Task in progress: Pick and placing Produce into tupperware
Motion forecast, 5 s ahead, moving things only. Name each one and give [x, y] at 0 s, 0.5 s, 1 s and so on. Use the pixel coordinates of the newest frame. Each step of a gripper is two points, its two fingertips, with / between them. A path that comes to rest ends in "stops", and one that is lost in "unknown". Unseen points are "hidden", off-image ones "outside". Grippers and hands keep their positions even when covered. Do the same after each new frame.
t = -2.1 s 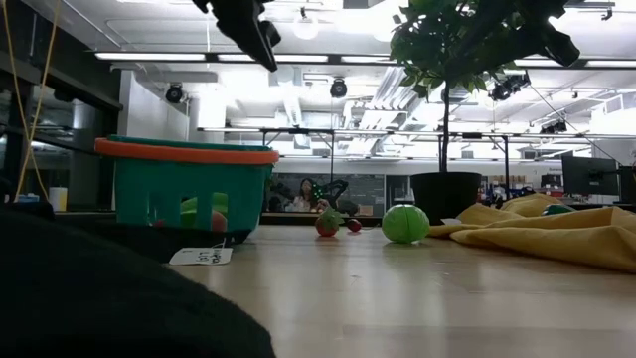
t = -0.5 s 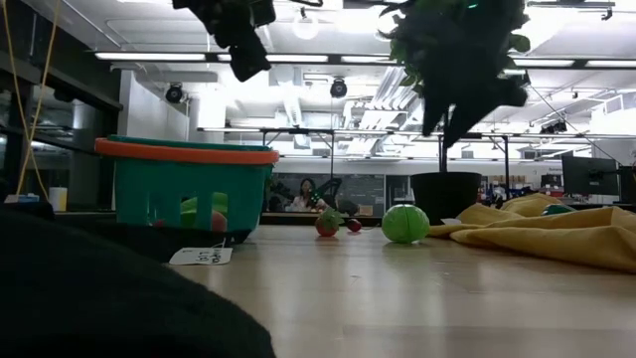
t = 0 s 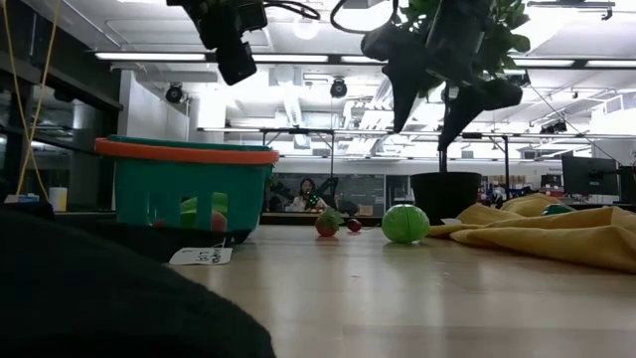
light green toy cabbage: [405, 224] [405, 224] [405, 224] [405, 224] [405, 224] [399, 221] [377, 207] [355, 193] [326, 165] [293, 128] [268, 103]
robot's left gripper: [249, 50]/[244, 37] [250, 49]/[245, 37] [250, 49]/[245, 37] [250, 50]/[245, 37] [249, 50]/[245, 38] [249, 53]/[244, 42] [249, 54]/[244, 43] [249, 55]/[245, 44] [241, 77]/[238, 71] [232, 68]/[231, 64] [225, 56]/[224, 52]
robot's right gripper: [398, 136]/[439, 152] [387, 160]/[438, 176] [381, 202]/[432, 213] [385, 217]/[437, 226] [383, 229]/[434, 237] [381, 232]/[430, 241] [386, 233]/[426, 240] [353, 210]/[391, 224] [306, 162]/[338, 184] [279, 127]/[307, 152] [251, 96]/[273, 124]

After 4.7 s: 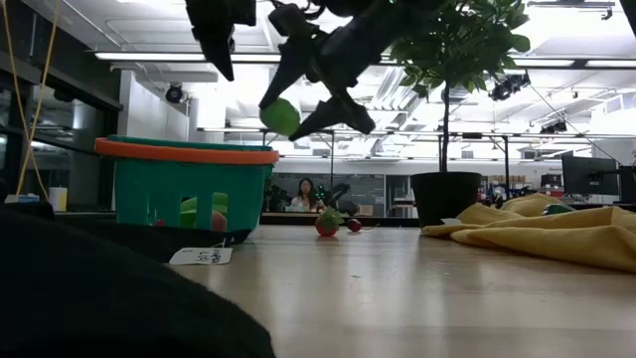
light green toy cabbage: [280, 116] [260, 94] [244, 99] [231, 104] [229, 104] [229, 107] [229, 113] [229, 120] [224, 125] [214, 129] [203, 134]
robot's left gripper: [229, 63]/[228, 59] [224, 53]/[223, 48] [216, 54]/[216, 49] [216, 54]/[215, 49] [217, 52]/[217, 46] [216, 49]/[215, 42] [216, 49]/[215, 42] [216, 49]/[215, 42] [216, 49]/[215, 42] [215, 49]/[214, 43] [205, 51]/[204, 45]
robot's right gripper: [263, 111]/[288, 139] [245, 87]/[265, 116] [230, 83]/[248, 112] [213, 94]/[231, 123] [212, 95]/[231, 124] [214, 96]/[232, 125] [211, 98]/[230, 127] [207, 107]/[224, 136] [217, 121]/[230, 144] [224, 137]/[236, 155] [193, 138]/[205, 153]

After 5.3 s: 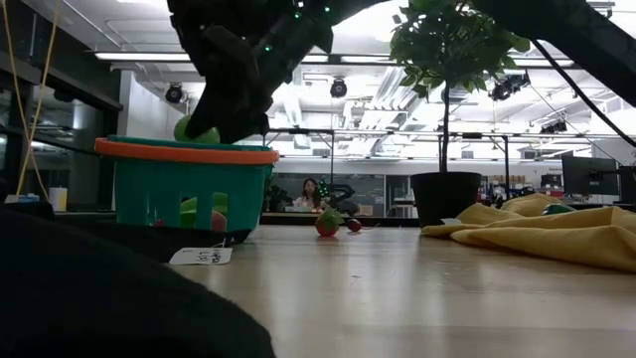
light green toy cabbage: [197, 136] [204, 139] [203, 139] [177, 187] [167, 206] stops
robot's left gripper: [200, 57]/[199, 53] [200, 58]/[199, 53] [200, 57]/[199, 53] [200, 57]/[199, 53] [200, 57]/[199, 53] [201, 57]/[200, 52] [203, 56]/[202, 51] [209, 52]/[209, 46] [232, 45]/[232, 37] [252, 38]/[254, 30] [254, 36]/[257, 27]
robot's right gripper: [190, 137]/[202, 152] [195, 140]/[209, 157] [195, 139]/[209, 158] [195, 137]/[212, 160] [210, 114]/[227, 142] [250, 104]/[263, 130] [256, 51]/[270, 81] outside/[303, 21] outside/[386, 2] outside/[521, 30] [588, 14]/[612, 40]

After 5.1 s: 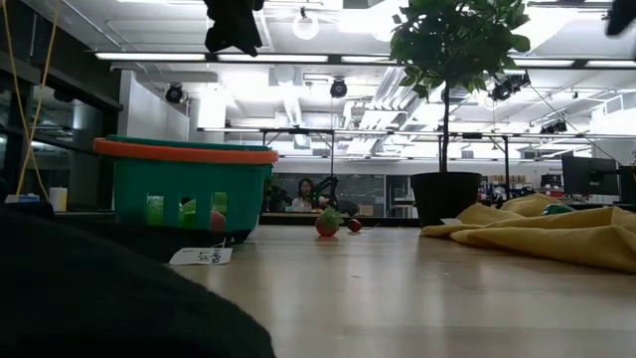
robot's right gripper: [610, 33]/outside outside [604, 133]/outside [551, 137]/[588, 151] [532, 147]/[567, 156] [528, 167]/[561, 172] [555, 197]/[585, 194] [549, 211]/[577, 204] [540, 218]/[567, 210] [542, 217]/[567, 211] [548, 223]/[572, 216]

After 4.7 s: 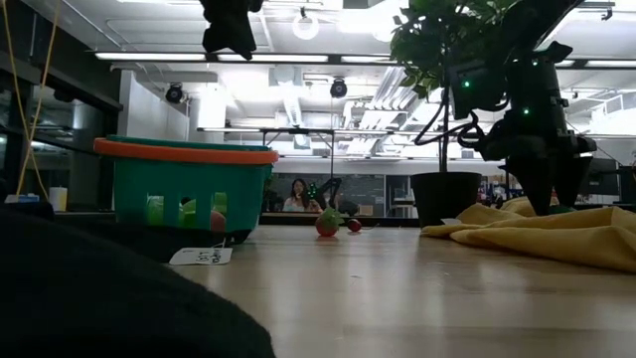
robot's left gripper: [248, 40]/[251, 31] [248, 40]/[251, 31] [246, 40]/[249, 32] [241, 38]/[242, 29] [239, 26]/[235, 15] [238, 17]/[232, 5] [233, 22]/[227, 11] stops
robot's right gripper: [543, 217]/[568, 211] [547, 228]/[570, 220] [547, 228]/[568, 221] [549, 227]/[567, 222] [551, 227]/[567, 222] [550, 227]/[566, 224] [552, 226]/[565, 225] [541, 212]/[557, 214] [551, 218]/[563, 217] [550, 235]/[563, 233] [553, 237]/[564, 235]

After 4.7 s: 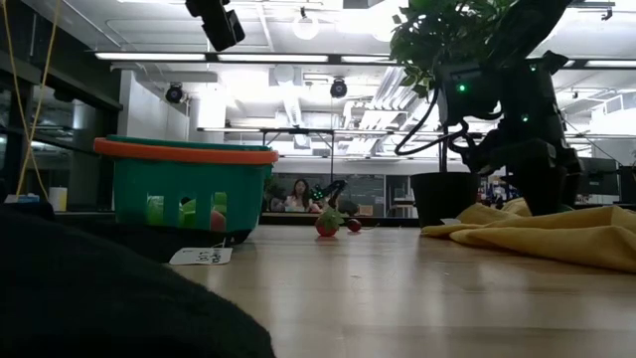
dark green toy bell pepper: [558, 220] [558, 220] [542, 208] [495, 169] [438, 121] [377, 80] [335, 69] [279, 80] [242, 96] [235, 112] [232, 114]
robot's left gripper: [230, 22]/[224, 11] [229, 22]/[224, 11] [229, 22]/[223, 11] [229, 23]/[223, 11] [229, 23]/[224, 11] [233, 23]/[230, 11] [206, 25]/[204, 11] [209, 16]/[204, 1] [212, 21]/[208, 7] [215, 32]/[211, 21] [215, 32]/[212, 21]
robot's right gripper: [550, 237]/[563, 235] [553, 237]/[564, 235] [552, 235]/[564, 234] [479, 177]/[492, 184] [423, 122]/[435, 139] [364, 71]/[372, 98] [320, 51]/[330, 82] [242, 52]/[258, 81] [224, 82]/[243, 108] [215, 103]/[235, 127] [212, 101]/[231, 125]

